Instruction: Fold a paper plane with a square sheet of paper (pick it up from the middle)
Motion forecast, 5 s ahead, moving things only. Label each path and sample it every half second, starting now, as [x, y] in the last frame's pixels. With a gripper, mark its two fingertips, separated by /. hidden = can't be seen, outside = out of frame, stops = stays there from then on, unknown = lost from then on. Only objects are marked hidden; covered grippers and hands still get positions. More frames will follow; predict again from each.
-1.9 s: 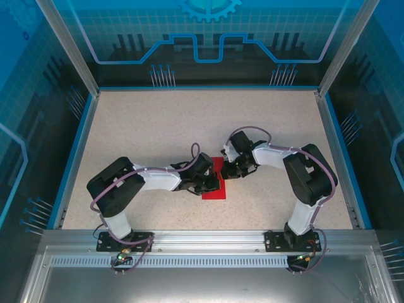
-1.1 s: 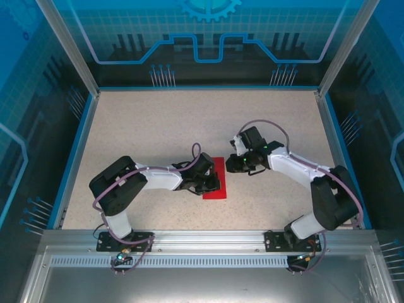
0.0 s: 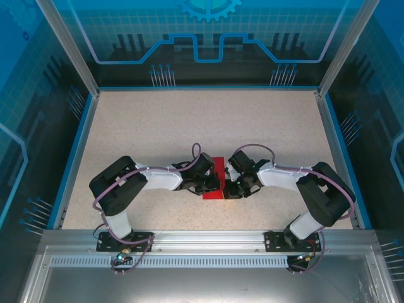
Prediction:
robot's left gripper: [218, 188]/[218, 188] [218, 188]/[218, 188] [218, 188]/[218, 188] [213, 181]/[213, 181] [200, 170]/[200, 170] [213, 172]/[213, 172] [211, 181]/[211, 181] [211, 180]/[211, 180] [211, 180]/[211, 180] [211, 180]/[211, 180] [196, 173]/[209, 168]
robot's right gripper: [226, 198]/[226, 198] [225, 195]/[225, 195] [225, 197]/[225, 197] [226, 197]/[226, 197] [225, 197]/[225, 197] [221, 183]/[221, 183] [218, 188]/[218, 188] [216, 186]/[216, 186] [221, 192]/[221, 192] [234, 196]/[235, 196] [222, 173]/[228, 174]

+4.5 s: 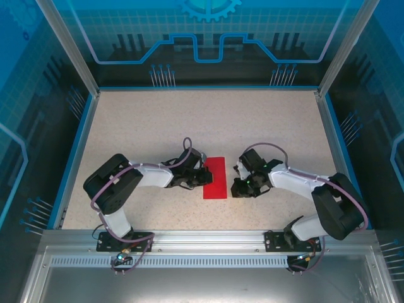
red folded paper: [215, 178] [215, 178] [215, 178] [215, 178] [215, 177] [215, 175] [211, 169] [183, 147] [193, 157] [203, 167] [205, 171]
robot's left gripper: [211, 180]/[211, 180] [196, 174]/[209, 168] [185, 179]/[203, 171] [200, 181]/[213, 174] [212, 181]/[219, 177] [218, 178]/[220, 177] [213, 166]/[214, 166] [191, 154]/[191, 154] [198, 168]/[198, 169] [203, 170]/[216, 176] [183, 155]/[205, 153]
robot's right gripper: [233, 195]/[235, 195] [222, 173]/[228, 174] [219, 175]/[225, 175] [223, 175]/[223, 175] [226, 175]/[226, 175] [229, 167]/[238, 168] [242, 155]/[257, 157] [249, 152]/[269, 156] [255, 154]/[275, 160] [256, 154]/[276, 161] [246, 157]/[265, 164]

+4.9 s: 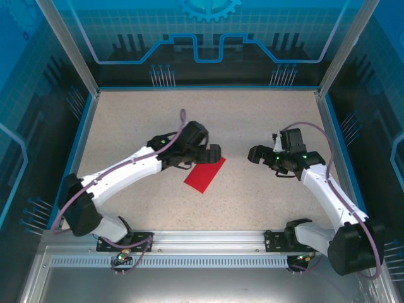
red folded paper: [205, 171] [205, 171] [205, 171] [205, 171] [212, 174] [218, 176] stops
robot's left gripper: [193, 154]/[216, 154] [158, 158]/[178, 148] [144, 164]/[161, 150] [142, 168]/[158, 153] [144, 169]/[160, 154] [169, 165]/[181, 156] [215, 169]/[218, 167] [215, 174]/[217, 173] stops
robot's right gripper: [251, 156]/[270, 163] [209, 155]/[229, 156] [182, 164]/[200, 162] [175, 181]/[191, 178] [187, 191]/[199, 183] [216, 179]/[230, 175] [232, 180]/[246, 185] [229, 183]/[242, 189] [226, 190]/[238, 195] [226, 194]/[234, 197] [226, 193]/[232, 196]

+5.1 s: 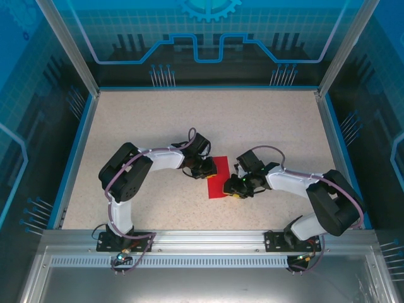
robot's left gripper: [213, 175]/[215, 175] [213, 175]/[215, 175] [214, 164]/[216, 163] [209, 170]/[210, 169] [209, 170]/[210, 169] [209, 170]/[210, 169] [209, 170]/[210, 169] [209, 170]/[210, 169] [209, 170]/[210, 169] [209, 170]/[210, 169] [205, 169]/[207, 168]
robot's right gripper: [225, 192]/[230, 194] [227, 188]/[228, 189] [228, 189]/[228, 189] [225, 186]/[225, 186] [216, 181]/[216, 181] [213, 179]/[213, 179] stops

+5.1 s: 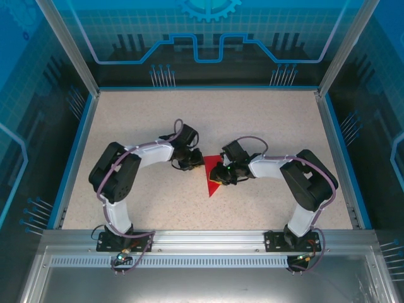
robot's left gripper: [199, 166]/[202, 165] [192, 164]/[195, 163] [203, 171]/[204, 171] [208, 177]/[208, 177] stops
robot's right gripper: [211, 179]/[214, 181] [208, 178]/[214, 181] [211, 179]/[213, 180] [212, 180]/[212, 180] [212, 180]/[212, 180] [217, 177]/[217, 177] [217, 182]/[217, 182] [219, 180]/[219, 180] [223, 171]/[223, 171] [218, 173]/[218, 173] [231, 162]/[231, 162]

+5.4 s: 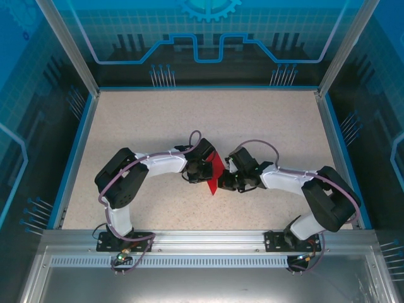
robot's left gripper: [207, 179]/[207, 179] [207, 179]/[207, 179] [207, 179]/[207, 179] [207, 179]/[207, 179] [206, 179]/[207, 179] [206, 179]/[206, 179] [206, 179]/[206, 179] [205, 179]/[205, 179] [205, 178]/[205, 178] [208, 177]/[209, 177] [213, 187]/[213, 187]
robot's right gripper: [219, 185]/[219, 185] [213, 188]/[213, 188] [212, 192]/[212, 192] [212, 193]/[212, 193] [214, 183]/[214, 183] [215, 187]/[215, 187] [215, 180]/[215, 180] [219, 178]/[219, 178] [220, 175]/[220, 175] [221, 179]/[221, 179] [224, 181]/[224, 181]

